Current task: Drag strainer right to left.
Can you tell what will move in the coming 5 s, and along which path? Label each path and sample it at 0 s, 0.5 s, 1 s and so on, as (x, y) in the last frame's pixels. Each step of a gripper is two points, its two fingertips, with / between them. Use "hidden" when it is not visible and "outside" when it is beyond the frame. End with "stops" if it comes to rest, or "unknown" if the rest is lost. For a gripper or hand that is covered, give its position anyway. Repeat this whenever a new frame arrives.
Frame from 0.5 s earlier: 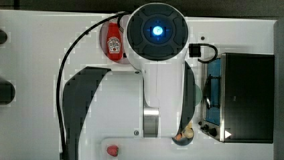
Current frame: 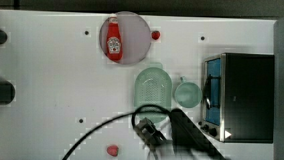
green oval strainer: (153, 94) (153, 94) (153, 94) (153, 94) (152, 94) (142, 94) (128, 92) (114, 93) (98, 90) (87, 92) (77, 94)
gripper: (176, 159)/(150, 129) (172, 119)/(150, 93) (150, 112)/(142, 93) (148, 108)/(145, 89) (145, 110)/(144, 92) (131, 112)/(130, 95) (113, 110)/(112, 92) (99, 109)/(99, 91) (83, 104)/(84, 87) (71, 110)/(71, 92) (61, 111)/(62, 93)

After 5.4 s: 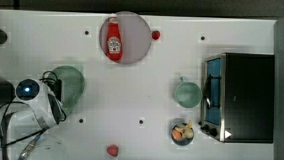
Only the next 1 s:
gripper: (50, 109)/(51, 91) (48, 112)/(49, 94) (57, 104)/(49, 84)

